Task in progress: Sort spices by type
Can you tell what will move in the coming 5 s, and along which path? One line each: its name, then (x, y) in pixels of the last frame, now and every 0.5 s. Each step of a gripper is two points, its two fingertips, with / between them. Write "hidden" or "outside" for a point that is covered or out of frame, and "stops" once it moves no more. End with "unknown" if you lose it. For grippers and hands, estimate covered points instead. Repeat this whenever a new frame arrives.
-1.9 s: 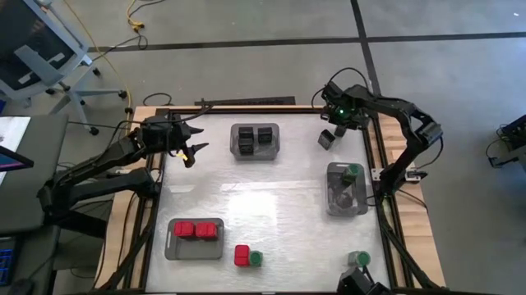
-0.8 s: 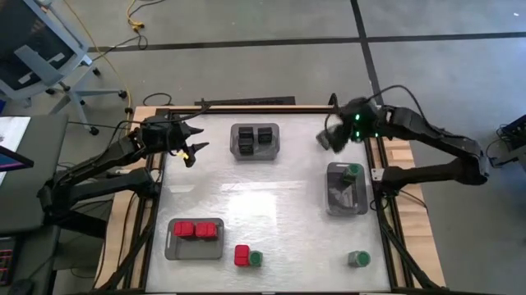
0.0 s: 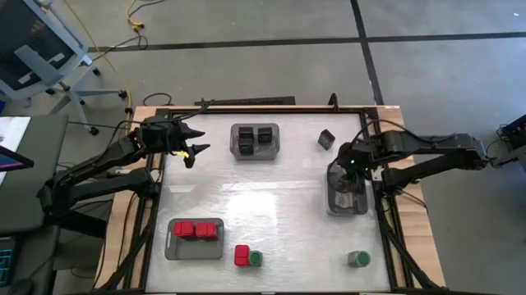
robot's right gripper: (344, 178)/(346, 167) (338, 182)/(339, 171) (335, 180)/(337, 169) (335, 179)/(336, 169) (335, 176)/(337, 166) (335, 177)/(337, 166) (335, 177)/(337, 166) (335, 178)/(337, 165) (335, 173)/(339, 159) (330, 167)/(341, 158) (328, 171)/(342, 169)

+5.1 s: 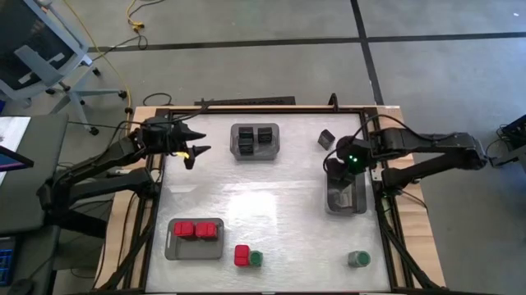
green-lidded spice jar: (358, 259) (358, 259) (358, 259) (358, 259) (358, 259) (358, 259) hidden (358, 259) (355, 235) (352, 212) (350, 197)
robot's left gripper: (206, 135)/(210, 146) (211, 148)/(214, 159) (212, 154)/(215, 166) stops
robot's right gripper: (328, 173)/(343, 171) (329, 203)/(342, 195) (357, 253)/(364, 236) (363, 261)/(370, 242) (363, 259)/(371, 237) (362, 269)/(366, 245) (361, 270)/(361, 247) (358, 270)/(362, 250) (356, 268)/(359, 253) (357, 243)/(359, 230) (352, 199)/(353, 187)

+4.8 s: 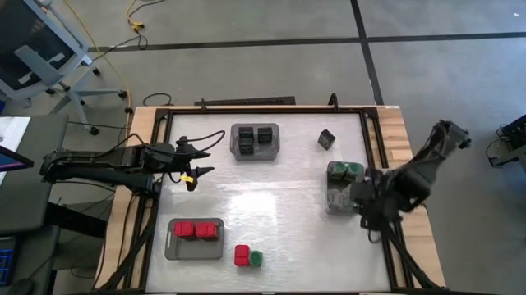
robot's right gripper: (353, 207)/(355, 194) (354, 200)/(354, 189) (354, 198)/(354, 188) (351, 193)/(351, 183) (351, 195)/(352, 185) (350, 197)/(352, 183) (349, 195)/(350, 181) (347, 192)/(349, 177) (353, 206)/(354, 191) stops

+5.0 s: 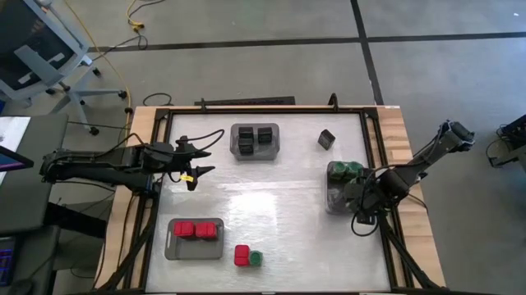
black-lidded spice container: (326, 139) (326, 139) (326, 139) hidden (326, 139) (326, 139) (325, 139) (310, 132) (287, 122) (271, 138) (267, 147)
robot's left gripper: (212, 154)/(215, 166) (212, 154)/(215, 166) (211, 151)/(215, 163) (201, 138)/(207, 152) (193, 138)/(198, 152) stops
robot's right gripper: (355, 207)/(355, 190) (329, 197)/(335, 182) (299, 161)/(310, 153) (291, 142)/(303, 137) (299, 133)/(313, 127) (322, 136)/(334, 128) (323, 143)/(333, 135) (322, 138)/(326, 133) (284, 118)/(288, 113) (271, 143)/(272, 137) (267, 148)/(268, 142)

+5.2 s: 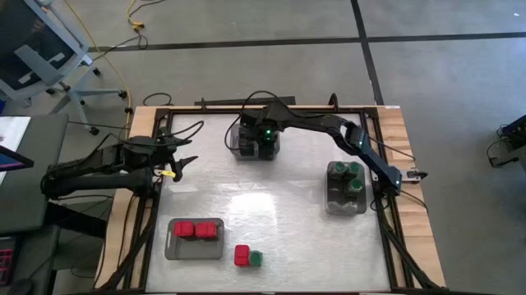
robot's left gripper: (193, 141)/(198, 155) (193, 141)/(198, 155) (193, 141)/(198, 155) (193, 141)/(198, 154) (191, 139)/(199, 154) (212, 156)/(221, 167) (240, 174)/(248, 190) (241, 198)/(252, 214) (238, 221)/(245, 240) (238, 234)/(242, 254) (239, 231)/(242, 251)
robot's right gripper: (265, 150)/(266, 142) (263, 148)/(265, 136) (269, 143)/(274, 131) (280, 156)/(288, 147) (292, 167)/(301, 159) (305, 191)/(313, 179) (325, 216)/(330, 202) (330, 219)/(335, 205) stops

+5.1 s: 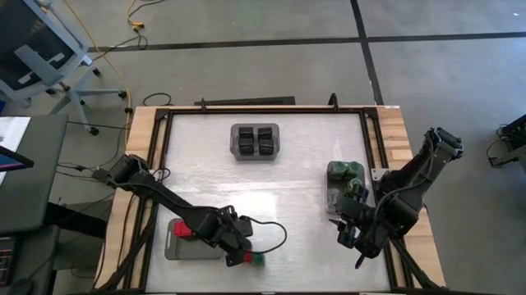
red-lidded spice container: (244, 252) (244, 230) (242, 220) (242, 219) (242, 219) (242, 219) (242, 218) (243, 216) (242, 212) (224, 218) (207, 234)
robot's left gripper: (239, 228)/(243, 248) (239, 211)/(243, 231) (234, 188)/(244, 206) (235, 208)/(252, 213) (234, 213)/(252, 216) (235, 217)/(253, 221) (237, 217)/(252, 221) (240, 215)/(251, 219) (241, 207)/(250, 215) (218, 210)/(223, 220) (189, 244)/(189, 258)
robot's right gripper: (329, 219)/(334, 204) (329, 219)/(334, 205) (329, 219)/(334, 204) (330, 218)/(335, 204) (330, 218)/(334, 204) (330, 218)/(334, 204) (330, 218)/(334, 203) (329, 218)/(334, 203) (329, 218)/(334, 203) (320, 208)/(327, 195) (307, 202)/(315, 190)

